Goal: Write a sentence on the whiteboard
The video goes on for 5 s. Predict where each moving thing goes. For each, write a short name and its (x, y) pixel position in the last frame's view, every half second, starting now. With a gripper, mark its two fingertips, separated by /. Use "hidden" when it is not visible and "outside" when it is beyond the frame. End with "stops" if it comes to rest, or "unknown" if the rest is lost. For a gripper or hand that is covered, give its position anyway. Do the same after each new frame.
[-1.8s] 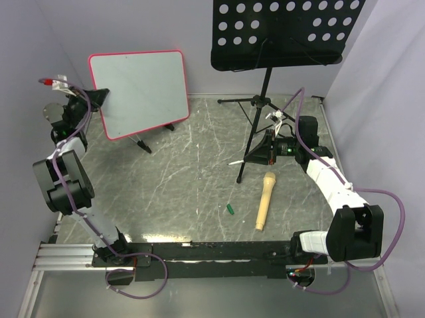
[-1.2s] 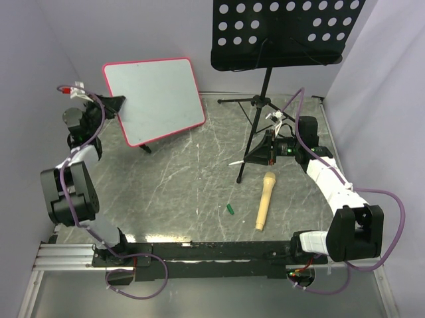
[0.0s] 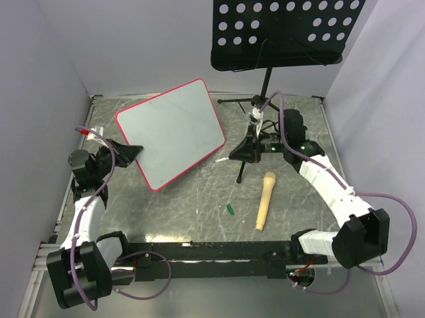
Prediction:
white marker pen: (230, 158) (219, 152) (209, 146) (191, 143) (174, 140) (158, 137) (158, 136) (157, 133) (155, 132) stops
robot's left gripper: (141, 146)/(142, 146) (143, 151)/(143, 152) (145, 153)/(145, 153) (145, 154)/(146, 154) (146, 155)/(146, 155) (147, 157)/(147, 157) stops
robot's right gripper: (229, 156)/(229, 154) (203, 148)/(204, 146) (207, 146)/(208, 144) (198, 145)/(198, 144) (174, 137)/(174, 135) (158, 136)/(158, 134) (157, 136)/(158, 135) (157, 135)/(157, 133) (153, 130)/(153, 128) stops

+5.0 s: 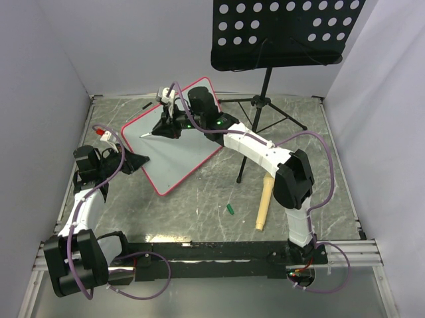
white marker pen: (153, 133) (153, 134) (153, 134) (153, 135) (154, 138) (156, 143) (157, 145) (155, 142) stops
robot's right gripper: (151, 133)/(152, 131) (151, 133)/(152, 132) (151, 134)/(151, 133) (151, 136)/(152, 134) (152, 137)/(152, 135) (154, 143)/(154, 141) (156, 145)/(156, 144) (154, 142)/(154, 140) stops

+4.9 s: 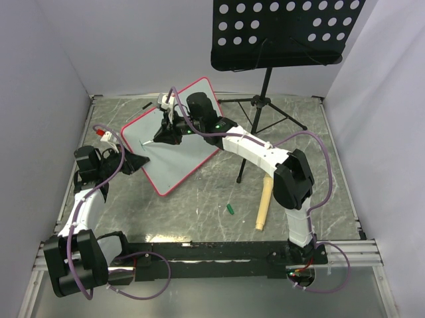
white marker pen: (155, 140) (155, 140) (155, 138) (157, 134) (157, 133) (156, 133) (158, 139) (160, 139) (161, 138) (163, 137) (162, 134)
robot's right gripper: (153, 140)/(153, 139) (154, 138)/(154, 137) (155, 137)/(155, 136) (156, 132)/(157, 131) (156, 132)/(156, 131) (155, 132)/(156, 131) (157, 139)/(158, 137) (160, 144)/(160, 142) (160, 138)/(160, 137) (161, 136)/(161, 135) (160, 134)/(161, 133)

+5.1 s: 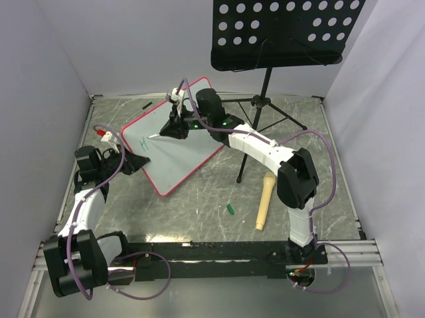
robot's right gripper: (160, 133)/(160, 132) (160, 135)/(160, 133) (159, 136)/(159, 134) (159, 137)/(159, 135) (159, 136)/(160, 134) (159, 135)/(160, 134) (161, 137)/(161, 135) (162, 139)/(163, 138) (162, 140)/(162, 139) (160, 142)/(161, 140) (158, 137)/(159, 136)

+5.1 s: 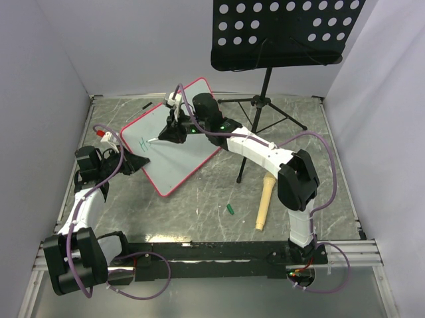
white marker pen: (161, 138) (160, 138) (159, 138) (159, 140) (160, 141) (161, 143) (163, 141) (165, 136) (165, 127) (174, 120) (179, 116)
robot's right gripper: (158, 138)/(159, 136) (157, 137)/(158, 136) (157, 137)/(158, 136) (157, 137)/(158, 136) (158, 142)/(159, 140) (160, 142)/(160, 141) (161, 141)/(162, 140) (165, 134)/(165, 133) (162, 125)/(163, 124) (171, 123)/(172, 122) (183, 111)/(183, 109)

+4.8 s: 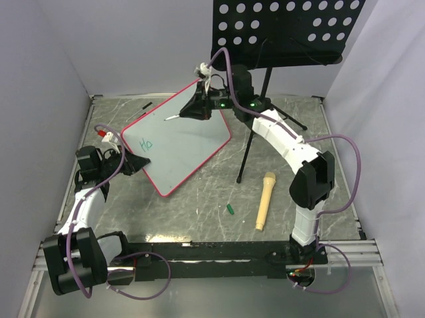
white marker pen: (179, 116) (180, 116) (168, 137) (168, 135) (167, 136) (166, 135) (166, 137) (169, 146) (168, 142) (165, 134) (165, 134)
robot's right gripper: (179, 114)/(179, 113) (180, 115)/(180, 114) (167, 135)/(167, 134) (166, 134)/(166, 132) (165, 136)/(165, 135) (164, 135)/(165, 133) (164, 135)/(164, 133) (168, 147)/(168, 145) (165, 141)/(166, 139) (163, 132)/(163, 131) (163, 132)/(164, 131)

